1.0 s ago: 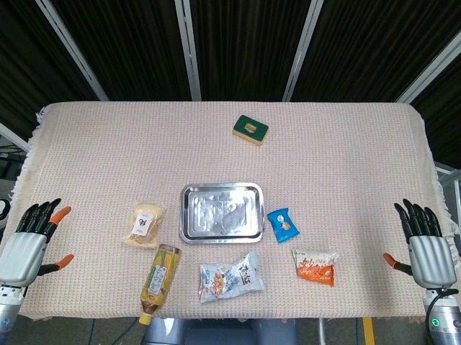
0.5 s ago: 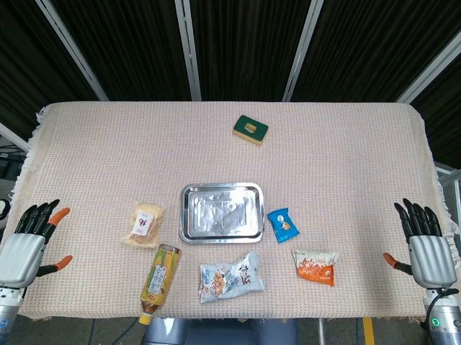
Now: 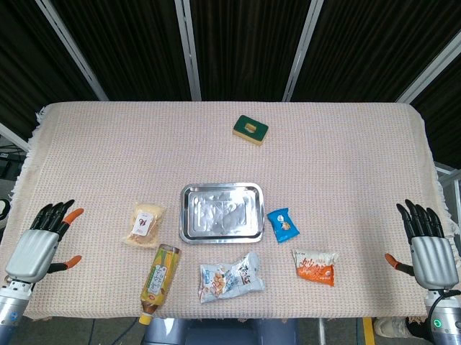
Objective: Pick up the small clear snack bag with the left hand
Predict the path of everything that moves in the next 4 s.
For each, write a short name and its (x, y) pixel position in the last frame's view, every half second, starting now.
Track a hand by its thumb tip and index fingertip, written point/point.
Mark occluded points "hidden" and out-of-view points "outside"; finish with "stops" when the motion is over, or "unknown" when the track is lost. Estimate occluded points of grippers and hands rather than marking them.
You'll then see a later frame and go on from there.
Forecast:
small clear snack bag: (145, 225) (145, 225) (145, 225) (153, 225) (151, 215) (177, 207) (220, 215) (234, 222) (234, 222)
left robot hand: (81, 257)/(83, 210) (109, 253)/(125, 209) (135, 244)/(153, 204) (153, 234)/(162, 215) (152, 223)/(155, 203) (175, 217)/(184, 193) (193, 221)/(208, 184) (151, 227)/(160, 183) (96, 241)/(96, 198)

